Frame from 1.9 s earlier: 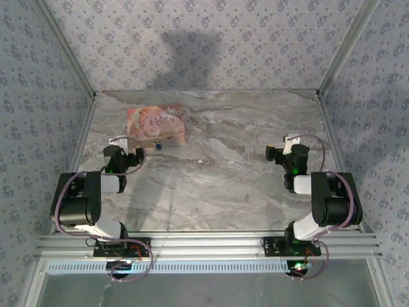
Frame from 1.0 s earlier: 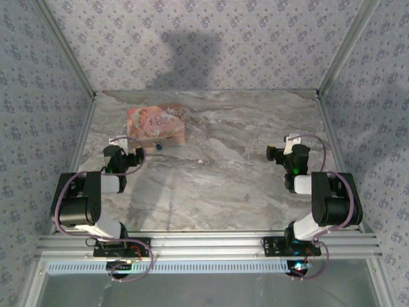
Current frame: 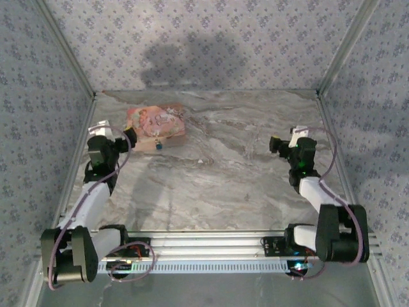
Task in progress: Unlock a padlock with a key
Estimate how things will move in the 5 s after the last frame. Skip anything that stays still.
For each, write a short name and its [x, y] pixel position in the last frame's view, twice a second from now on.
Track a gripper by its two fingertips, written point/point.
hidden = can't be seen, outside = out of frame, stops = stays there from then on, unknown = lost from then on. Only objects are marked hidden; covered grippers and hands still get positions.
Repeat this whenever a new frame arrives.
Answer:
robot's left gripper: [105, 134]/[127, 128] [148, 139]/[166, 132] [170, 135]/[188, 131] stops
robot's right gripper: [277, 137]/[300, 139] [252, 158]/[270, 160] [245, 194]/[257, 195] [244, 197]/[252, 197] [244, 198]/[251, 198] [246, 198]/[250, 198] [247, 197]/[250, 197] [248, 197]/[251, 197] [249, 198]/[252, 197] stops

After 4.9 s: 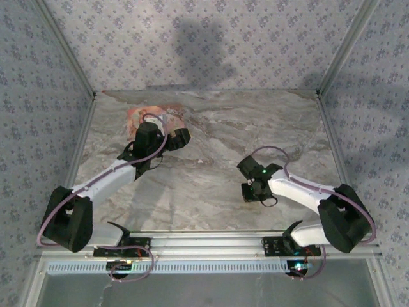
small metal key: hidden hidden hidden hidden [230, 138] hidden hidden hidden [215, 134] [217, 127] [220, 127]
robot's left gripper: [169, 135]/[187, 131] [169, 135]/[187, 131] [169, 135]/[187, 131] [174, 131]/[190, 126] [196, 127]/[207, 118] [209, 138]/[214, 123] [215, 141]/[216, 132] [215, 136]/[216, 134] [215, 133]/[215, 133] [214, 124]/[215, 124] [217, 124]/[217, 124]
robot's right gripper: [249, 197]/[255, 196] [249, 198]/[255, 198] [249, 196]/[249, 196] [244, 172]/[244, 172] [242, 144]/[242, 144] [226, 136]/[226, 136] [220, 135]/[220, 135] [219, 137]/[219, 137] [222, 140]/[232, 132] [227, 135]/[234, 131] [216, 136]/[219, 134]

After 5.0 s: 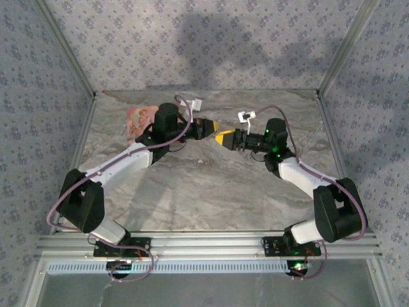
small metal key: [220, 127] [221, 128] [224, 130] [226, 131] [230, 134] [238, 138] [250, 140] [247, 140] [233, 139] [219, 138] [213, 138]
pink illustrated box: [156, 127] [156, 127] [156, 127] [156, 127] [156, 127] [159, 127] [181, 132] [196, 135] [199, 136] [202, 137] [204, 138]
small blue padlock: hidden hidden hidden hidden [158, 146] [160, 146] [178, 151] [190, 155] [193, 155] [195, 156] [196, 156]
robot's left gripper: [217, 124]/[217, 124] [219, 124]/[219, 124] [219, 124]/[219, 124] [206, 124]/[217, 123] [175, 116]/[191, 114] [174, 121]/[191, 121] [195, 128]/[212, 132] [222, 143]/[237, 150] [195, 131]/[215, 137] [169, 142]/[188, 145] [176, 152]/[189, 153]
robot's right gripper: [216, 136]/[219, 134] [216, 133]/[218, 132] [216, 132]/[217, 131] [219, 134]/[219, 134] [234, 135]/[234, 135] [241, 140]/[241, 140] [255, 140]/[255, 140] [261, 143]/[261, 143] [251, 146]/[251, 146] [223, 143]/[223, 143] [215, 139]/[215, 139]

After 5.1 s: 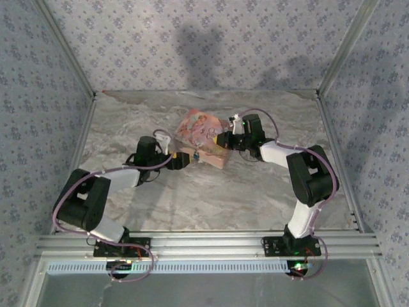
robot's left gripper: [177, 153]/[190, 155] [186, 159]/[198, 162] [190, 152]/[202, 156] [193, 154]/[203, 157] [196, 156]/[203, 158] stops

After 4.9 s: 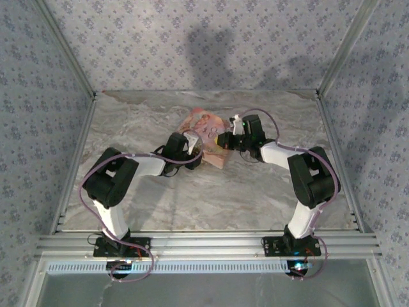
small metal key: [213, 138] [223, 143] [220, 160] [218, 161] [219, 155] [219, 154] [218, 152] [218, 151] [218, 150] stops
pink illustrated box: [204, 138] [211, 138] [217, 136] [220, 135] [221, 134] stops
robot's left gripper: [197, 155]/[201, 157] [200, 154]/[204, 155] [206, 152]/[210, 152] [212, 151]/[215, 150] [213, 150]/[216, 148] stops
robot's right gripper: [216, 139]/[216, 139] [227, 143]/[227, 143] [224, 165]/[224, 165] [222, 164]/[222, 164] [223, 159]/[223, 159] [223, 157]/[223, 157] [221, 154]/[221, 154] [222, 153]/[222, 153] [222, 152]/[222, 152] stops

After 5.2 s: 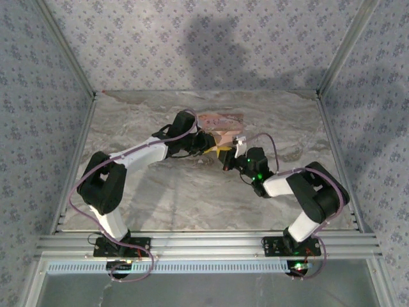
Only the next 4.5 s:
small metal key: [216, 146] [215, 144] [214, 144] [214, 147] [214, 151] stops
robot's left gripper: [214, 147]/[216, 145] [213, 146]/[216, 143] [212, 144]/[215, 142] [213, 148]/[216, 146] [213, 153]/[218, 150] [203, 155]/[210, 150] [205, 156]/[210, 150] [207, 159]/[211, 154] [208, 155]/[211, 149] [210, 151]/[211, 150]
robot's right gripper: [219, 148]/[219, 148] [217, 146]/[217, 146] [216, 145]/[216, 145] [217, 149]/[217, 149] [218, 153]/[218, 153] [218, 157]/[218, 157] [215, 158]/[215, 158] stops

